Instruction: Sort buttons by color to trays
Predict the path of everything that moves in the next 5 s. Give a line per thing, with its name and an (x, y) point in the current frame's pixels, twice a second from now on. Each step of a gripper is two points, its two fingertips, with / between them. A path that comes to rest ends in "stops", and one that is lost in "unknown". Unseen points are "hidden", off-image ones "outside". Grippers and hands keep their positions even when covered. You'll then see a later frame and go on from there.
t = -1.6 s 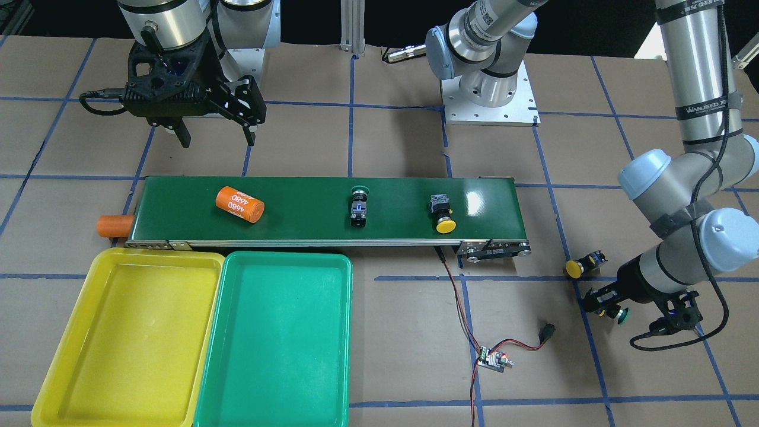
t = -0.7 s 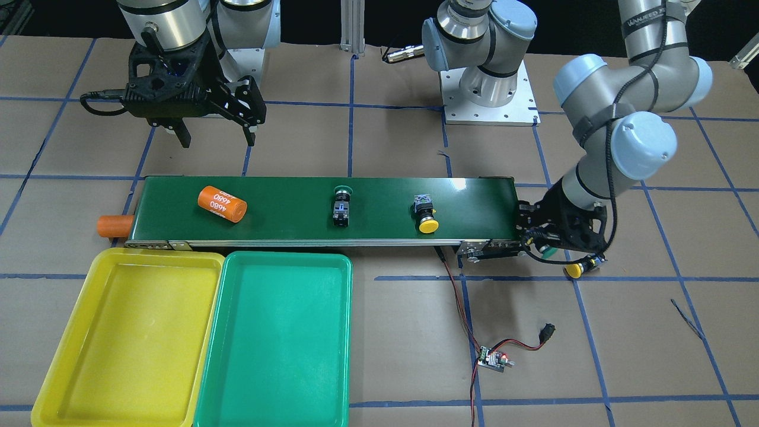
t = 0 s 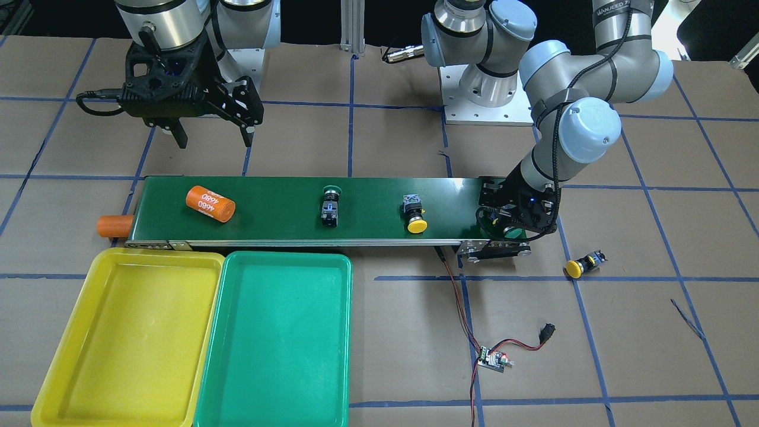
orange cylinder with white print: (210, 203) (202, 202) (194, 201) (185, 201) (177, 200) (168, 200) (159, 200) (149, 200) (138, 202) (126, 204) (101, 197)
green push button: (330, 206) (321, 206) (312, 206) (304, 206) (295, 206) (287, 207) (279, 207) (271, 208) (262, 208) (254, 209) (251, 248)
yellow push button: (414, 213) (406, 213) (398, 213) (389, 213) (379, 213) (371, 213) (363, 213) (355, 213) (347, 213) (338, 213) (330, 213)
green push button: (504, 224) (498, 222) (490, 220) (482, 220) (473, 219) (464, 219) (456, 219) (448, 219) (440, 219) (432, 219) (424, 219)
robot's left gripper: (508, 218)/(485, 212) (520, 214)/(480, 204) (581, 227)/(537, 221) (608, 248)/(567, 233) (605, 260)/(569, 238) (599, 266)/(565, 244) (602, 270)/(567, 248) (605, 270)/(569, 248) (603, 274)/(570, 253) (594, 271)/(581, 264) (596, 260)/(581, 256)
robot's right gripper: (248, 143)/(188, 145) (248, 151)/(190, 152) (264, 178)/(214, 178) (272, 191)/(228, 193) (270, 194)/(226, 196) (271, 196)/(226, 198) (273, 199)/(229, 200) (274, 200)/(230, 201) (275, 202)/(233, 203) (264, 207)/(244, 208) (258, 232)/(242, 233)

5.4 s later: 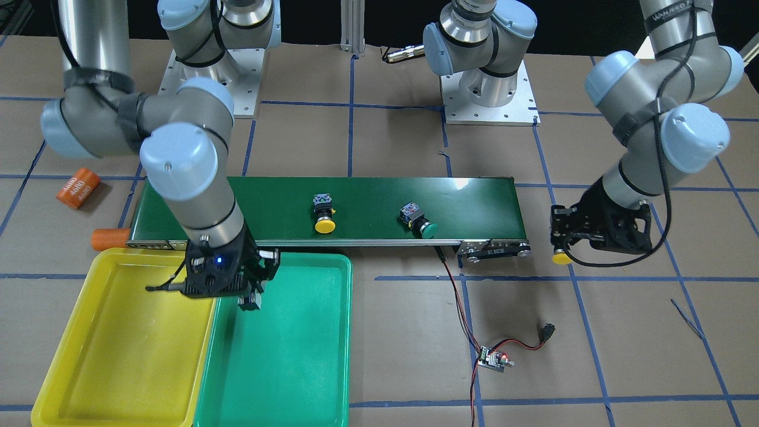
orange cylinder with white print: (78, 187) (57, 179) (38, 172) stops
green push button: (250, 292) (261, 316) (272, 338) stops
yellow push button: (324, 213) (315, 213) (306, 213) (297, 213) (288, 213) (279, 214) (269, 214) (250, 235) (226, 262) (203, 284) (179, 306)
green push button: (417, 219) (409, 219) (401, 219) (393, 219) (384, 219) (375, 219) (367, 219) (358, 219) (349, 219) (340, 219) (331, 219)
yellow push button: (562, 246) (530, 226) (499, 208) (486, 208) (473, 208) (460, 208) (452, 208) (444, 208) (435, 208) (426, 208) (418, 208)
robot's left gripper: (567, 242)/(552, 240) (521, 213)/(507, 212) (514, 202)/(493, 200) (540, 202)/(499, 199) (582, 181)/(533, 178) (590, 161)/(537, 158) (551, 156)/(497, 153) (539, 155)/(487, 151) stops
robot's right gripper: (261, 284)/(244, 285) (275, 293)/(235, 297) (266, 242)/(214, 246) (256, 196)/(208, 198) (267, 192)/(221, 195) (284, 196)/(241, 200) (283, 204)/(248, 208) (271, 211)/(252, 213) (230, 267)/(209, 268) (188, 302)/(164, 302) (207, 283)/(157, 286)

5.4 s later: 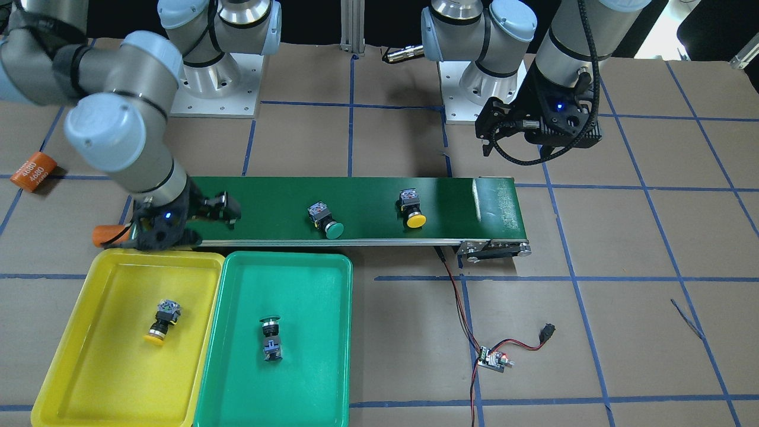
green push button: (325, 219) (317, 219) (309, 220) (298, 222) (287, 225) (279, 257) (271, 292) (273, 300) (280, 295) stops
yellow push button: (412, 208) (404, 208) (395, 208) (387, 208) (378, 208) (369, 208) (360, 208) (351, 208) (342, 208) (334, 208) (324, 208)
robot's right gripper: (230, 230)/(182, 237) (254, 183)/(212, 197) (287, 183)/(247, 202) (297, 202)/(260, 220) (297, 214)/(263, 231) (288, 224)/(270, 232) (281, 273)/(261, 283) (280, 294)/(247, 309) (268, 255)/(221, 274) (255, 203)/(209, 214) (261, 193)/(217, 196)

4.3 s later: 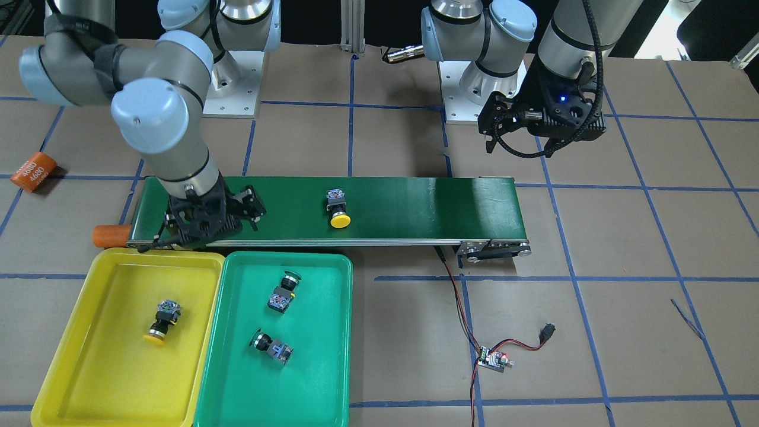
yellow push button: (338, 208) (329, 208) (320, 208) (310, 208) (301, 212) (292, 218) (269, 233) (202, 285) (182, 310) (194, 316) (194, 316)
robot's right gripper: (254, 227)/(207, 243) (258, 194)/(213, 200) (274, 190)/(231, 191) (307, 190)/(264, 190) (311, 196)/(269, 197) (306, 203)/(275, 203) (290, 228)/(270, 228) (226, 285)/(204, 284) (182, 296)/(147, 295) (183, 210)/(125, 211) (219, 129)/(156, 136)

